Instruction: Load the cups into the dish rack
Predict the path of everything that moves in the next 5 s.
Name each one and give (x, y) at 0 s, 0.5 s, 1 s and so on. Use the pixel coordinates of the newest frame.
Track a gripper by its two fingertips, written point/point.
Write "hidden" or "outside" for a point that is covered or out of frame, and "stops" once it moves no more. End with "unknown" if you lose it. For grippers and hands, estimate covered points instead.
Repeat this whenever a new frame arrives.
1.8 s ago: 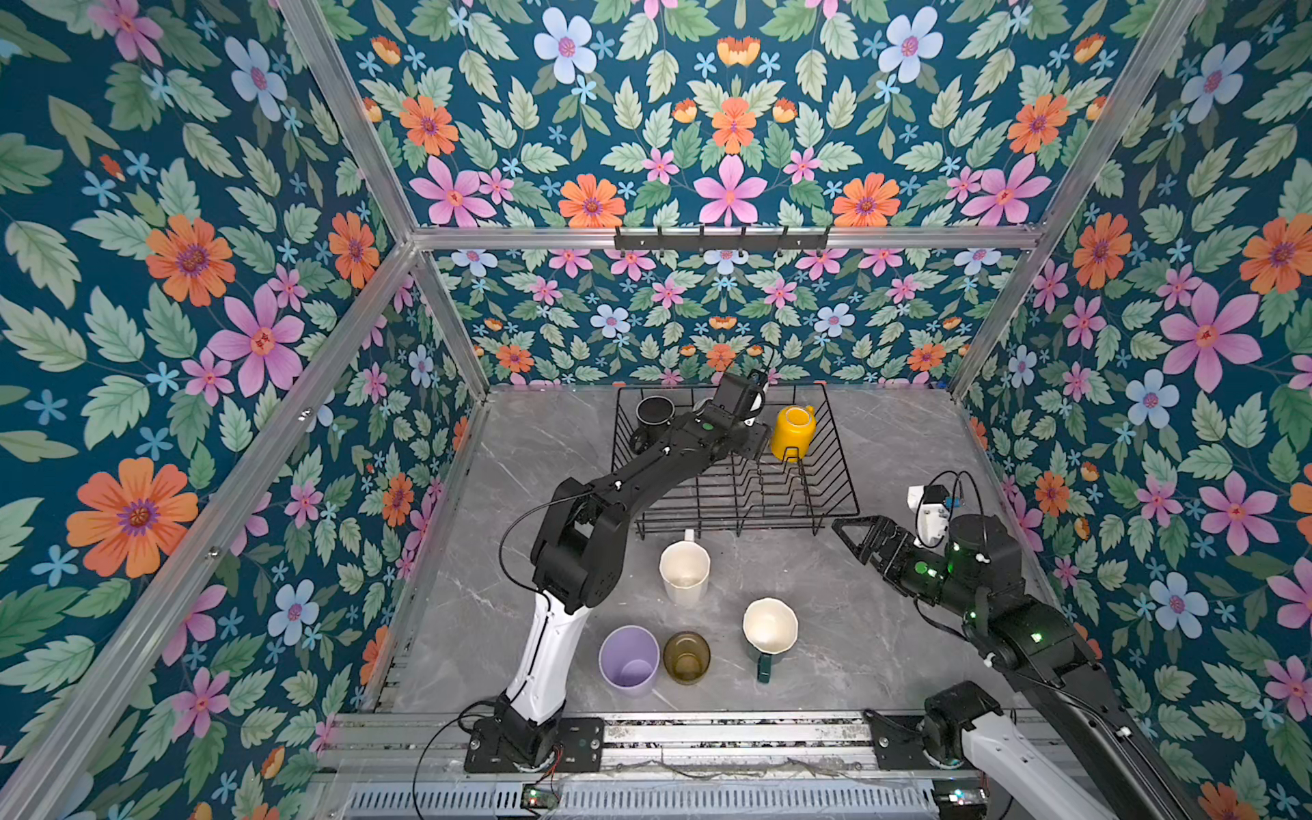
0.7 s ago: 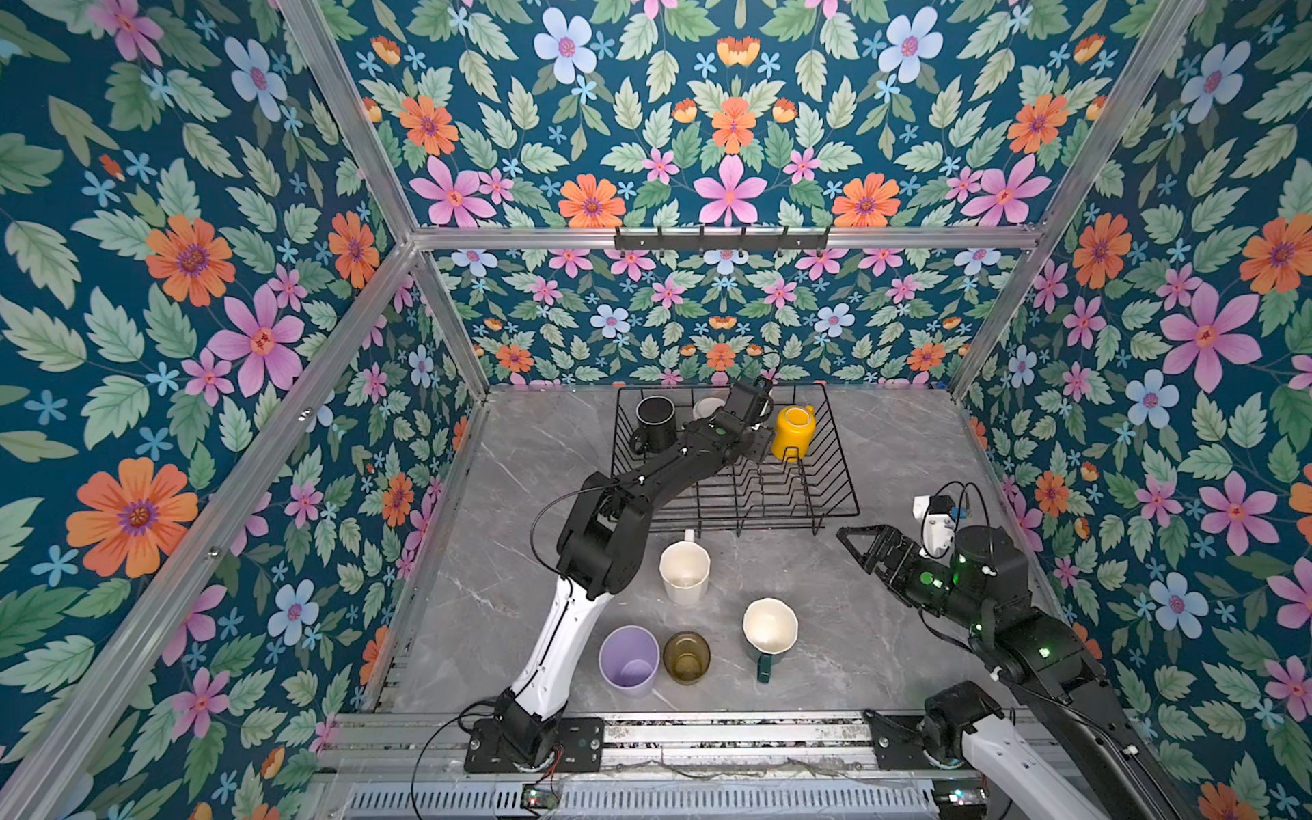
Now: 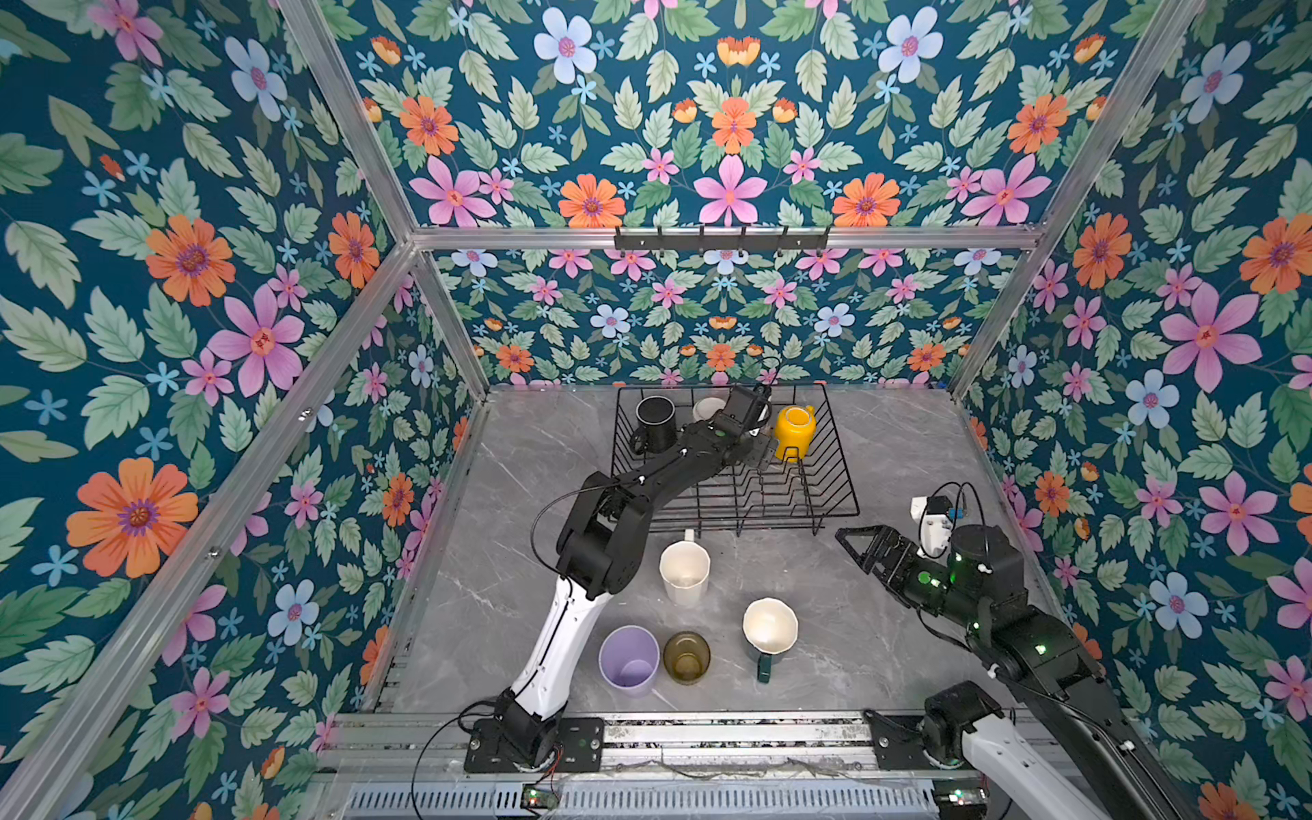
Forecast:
robot's left gripper: (734, 431)/(769, 448) (739, 433)/(760, 443) (742, 423)/(768, 434) (741, 402)/(783, 419) (745, 409)/(786, 423) (748, 413)/(778, 421) (749, 408)/(778, 416) (749, 399)/(779, 408) (748, 407)/(778, 416) (749, 424)/(777, 433) (743, 426)/(782, 439)

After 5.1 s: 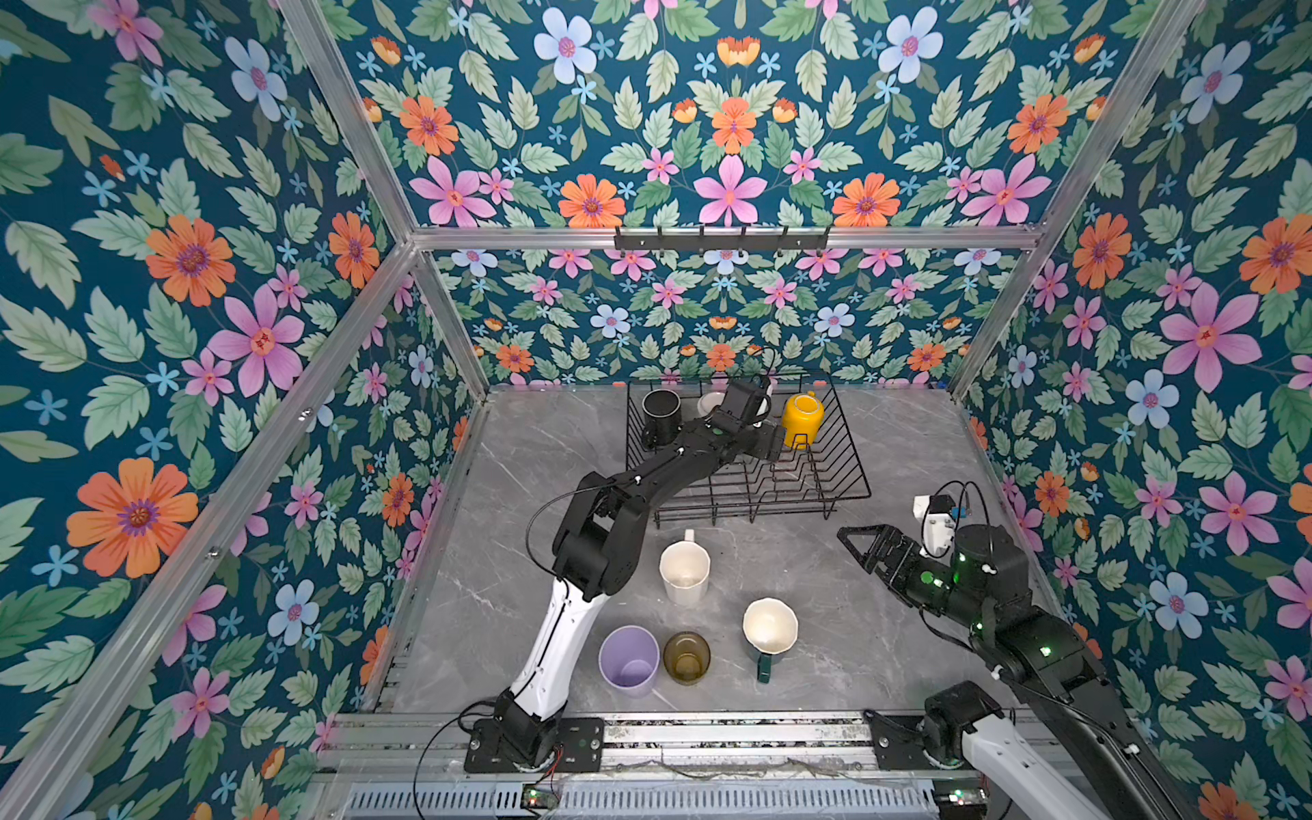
teal mug with cream interior: (769, 629) (769, 629) (769, 629) (769, 629) (769, 629) (768, 625) (766, 607) (773, 555) (780, 502) (758, 476) (730, 455)
robot's left gripper: (743, 425)/(782, 437) (707, 382)/(754, 392) (607, 404)/(651, 396) (590, 402)/(634, 394) (584, 403)/(630, 398) (584, 408)/(630, 403) (584, 408)/(630, 404) (614, 404)/(652, 423) (649, 419)/(671, 459) (657, 428)/(674, 469) (664, 436)/(678, 480)
robot's right gripper: (838, 533)/(865, 557) (818, 559)/(853, 570) (776, 594)/(813, 585) (773, 618)/(808, 602) (764, 617)/(792, 600) (764, 614)/(775, 606) (780, 606)/(783, 604) (815, 573)/(818, 574) (802, 512)/(803, 513) (783, 465)/(783, 467) (746, 461)/(746, 463)

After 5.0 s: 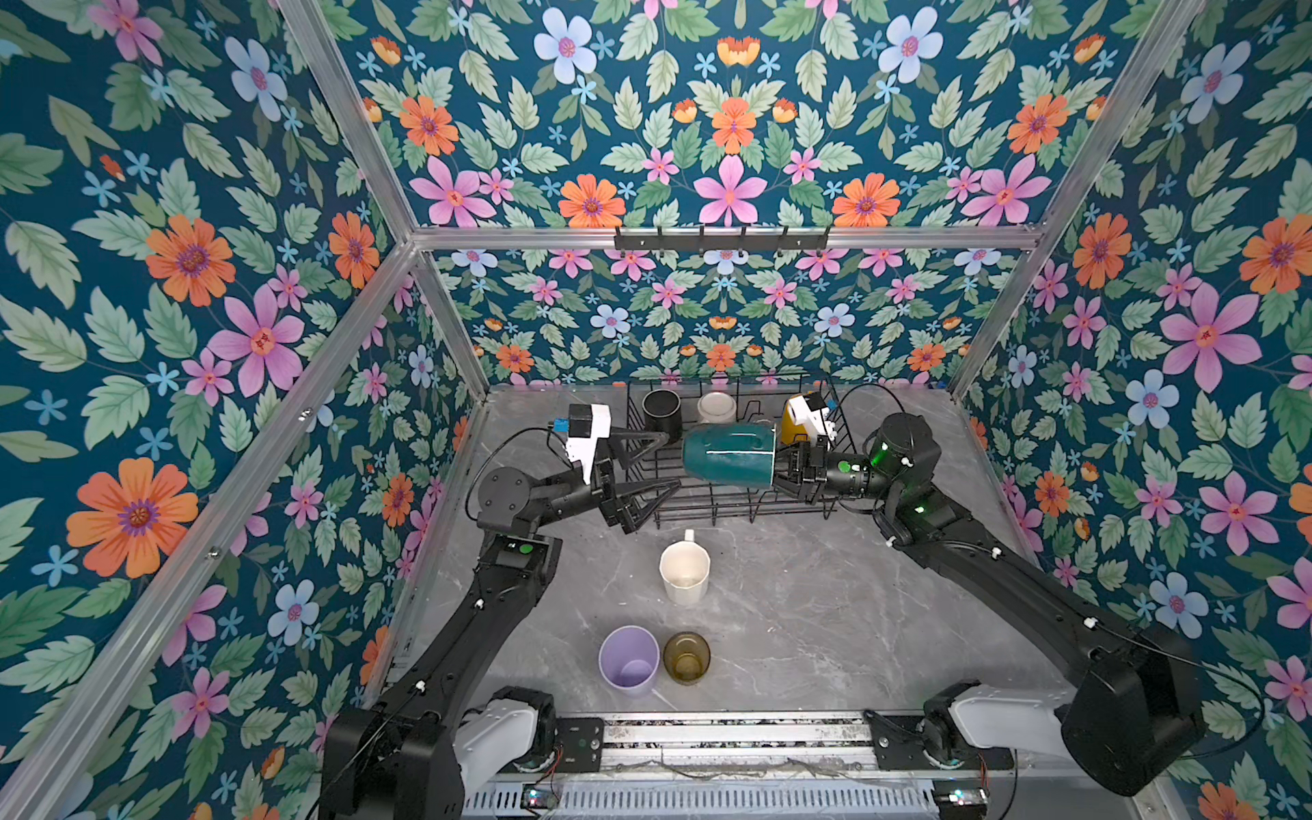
teal mug with cream interior: (730, 455) (709, 462) (689, 469) stops
robot's left gripper: (664, 436)/(678, 480) (668, 439)/(679, 486) (670, 441)/(680, 487) (676, 446)/(684, 493) (678, 447)/(685, 495) (676, 446)/(685, 498) (677, 448)/(686, 496) stops
robot's right gripper: (746, 461)/(746, 463) (727, 467)/(727, 469) (706, 472)/(705, 474) (687, 478)/(687, 479) (684, 477)/(683, 479) (695, 483)/(695, 484) stops

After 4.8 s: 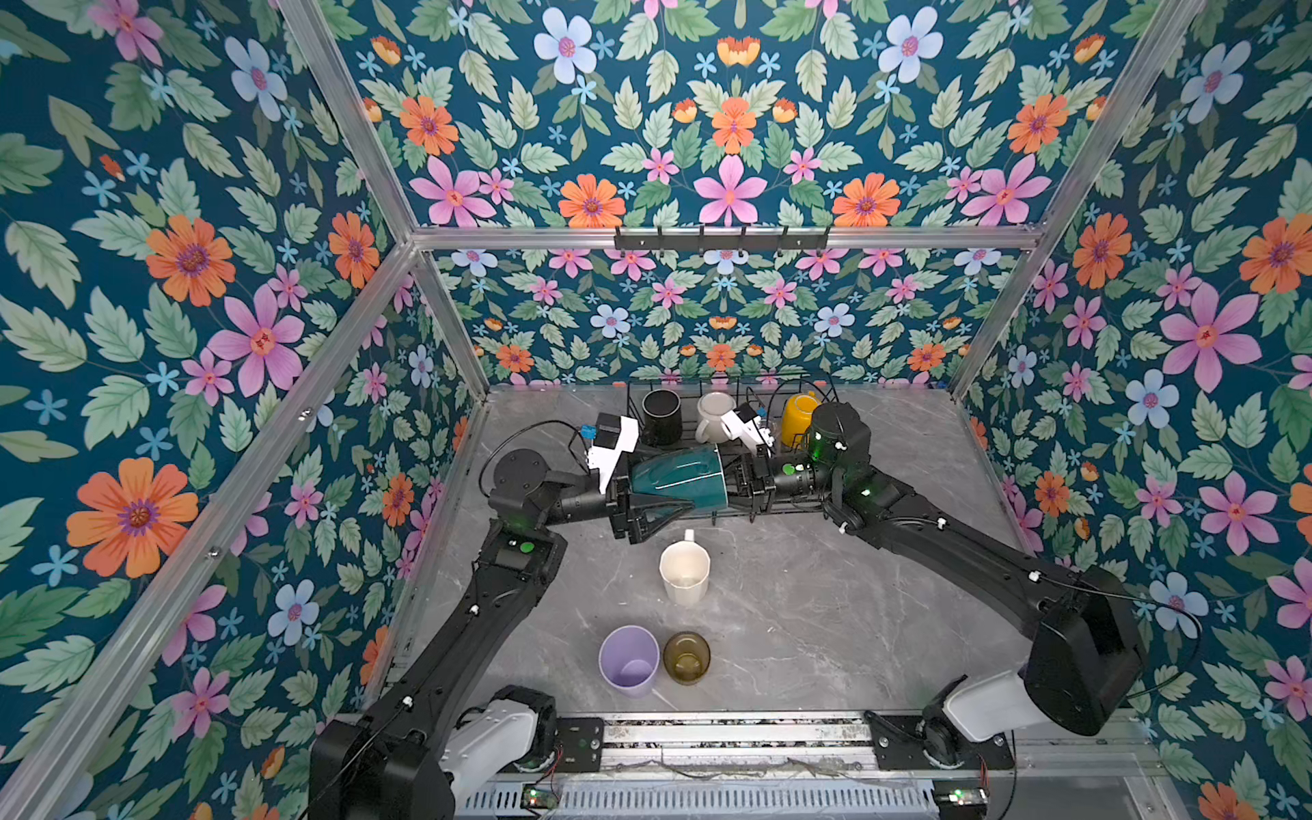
teal mug with cream interior: (681, 482) (685, 458) (690, 433) (740, 413) (788, 412) (806, 434) (816, 448) (819, 449) (820, 447) (817, 462) (815, 467)
robot's left gripper: (685, 460)/(692, 500) (682, 450)/(692, 489) (680, 422)/(698, 451) (725, 402)/(752, 423) (769, 410)/(800, 425) (784, 433)/(817, 450) (792, 443)/(824, 463) (793, 443)/(824, 466) (796, 434)/(828, 458) (796, 453)/(825, 478) (794, 456)/(823, 481)
robot's right gripper: (694, 487)/(695, 490) (702, 481)/(703, 490) (781, 465)/(788, 484) (824, 504)/(856, 522) (844, 537)/(884, 553) (855, 562)/(895, 580) (856, 577)/(894, 597) stops

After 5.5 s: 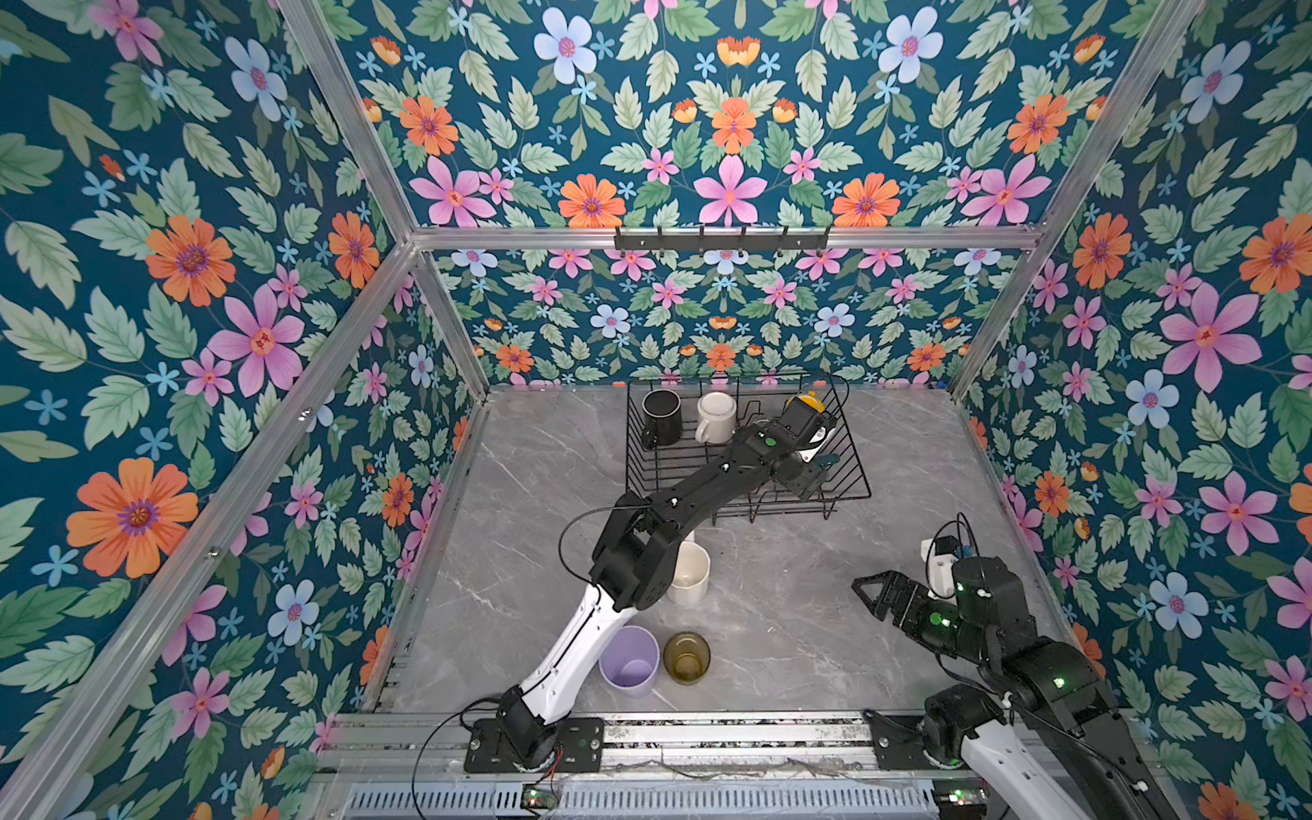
cream faceted mug: (685, 568) (685, 568) (685, 568) (685, 568) (685, 568) (685, 568) (685, 568) (685, 568) (685, 568) (694, 568) (712, 571)
robot's left gripper: (790, 461)/(818, 485) (793, 456)/(826, 483) (795, 448)/(831, 479) (724, 402)/(771, 425) (584, 414)/(639, 416) (534, 426)/(591, 419) (526, 434)/(583, 425) stops
robot's right gripper: (852, 585)/(888, 608) (850, 583)/(884, 607) (851, 582)/(885, 606) (854, 570)/(888, 592) (811, 566)/(849, 577) (733, 559)/(772, 563) (703, 563)/(737, 567) (697, 561)/(719, 563) (703, 559)/(712, 558) (709, 559)/(712, 559) (737, 557)/(740, 556)

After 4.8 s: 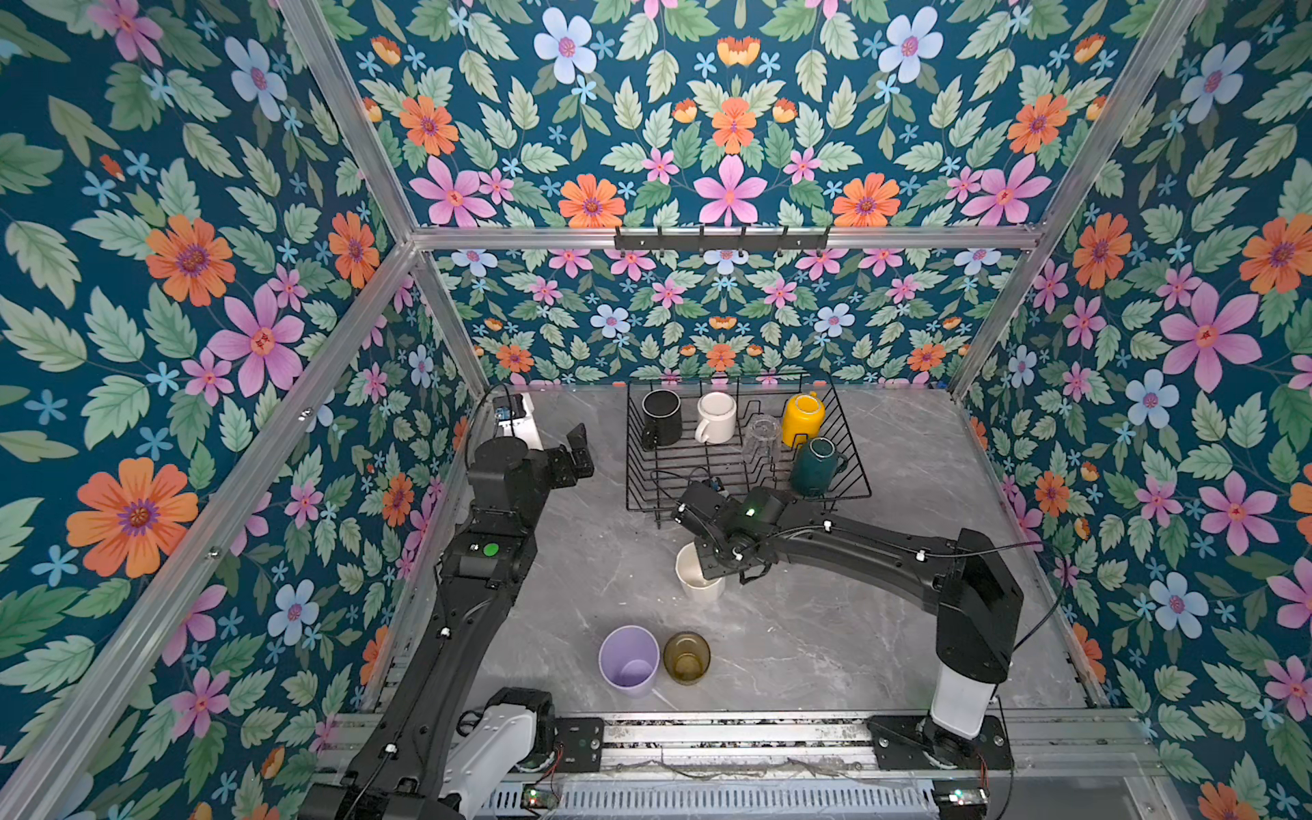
cream faceted mug: (701, 568) (721, 579) (724, 582) (724, 581) (724, 580) (725, 580) (724, 581) (734, 573) (754, 558) (772, 498) (763, 474)
robot's left gripper: (526, 436)/(583, 428) (526, 436)/(584, 428) (528, 436)/(584, 429) (527, 436)/(584, 429) (527, 436)/(584, 429) (525, 436)/(583, 428) (524, 436)/(582, 428) (523, 436)/(581, 428) (527, 436)/(584, 428) (579, 427)/(627, 436) (642, 437)/(666, 469)
robot's right gripper: (722, 557)/(725, 556) (744, 565)/(745, 564) (735, 567)/(751, 556) (741, 561)/(769, 555) (750, 584)/(781, 592) (728, 587)/(757, 598) (729, 595)/(747, 603) (744, 604)/(748, 605) (777, 568)/(780, 570) (798, 512)/(801, 514) (770, 481)/(771, 483)

